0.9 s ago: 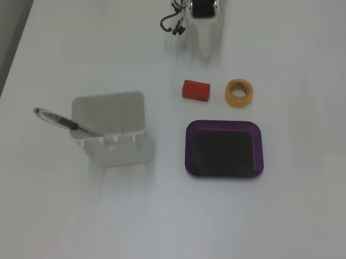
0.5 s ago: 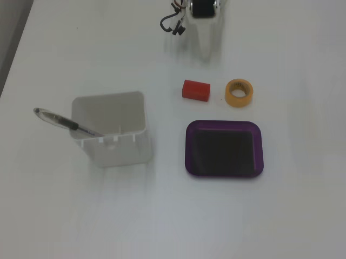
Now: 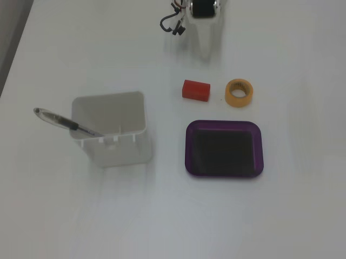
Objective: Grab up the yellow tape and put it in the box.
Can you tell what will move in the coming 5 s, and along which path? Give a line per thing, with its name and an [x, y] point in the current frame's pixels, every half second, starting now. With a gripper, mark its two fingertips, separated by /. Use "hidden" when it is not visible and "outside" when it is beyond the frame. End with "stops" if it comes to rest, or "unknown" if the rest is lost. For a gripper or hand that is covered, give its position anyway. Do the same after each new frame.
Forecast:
yellow tape roll: [239, 93] [239, 93] [239, 93] [239, 93] [239, 93] [234, 88] [241, 74] [239, 87] [225, 120] [214, 147] [214, 147]
gripper: [205, 52]/[205, 52] [205, 44]/[205, 44] [198, 40]/[202, 45] [228, 60]/[235, 68] [229, 73]/[235, 82] [228, 78]/[231, 84] [236, 70]/[236, 70] [226, 100]/[226, 100] [218, 133]/[218, 133] [216, 134]/[216, 138] [217, 84]/[218, 89]

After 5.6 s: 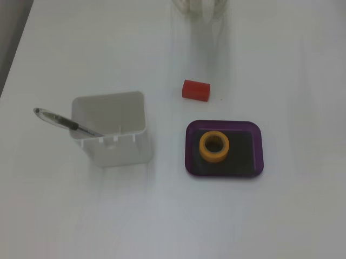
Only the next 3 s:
gripper: [209, 19]/[209, 23] [206, 44]/[207, 46] [205, 55]/[205, 57] [205, 53]/[205, 53] stops

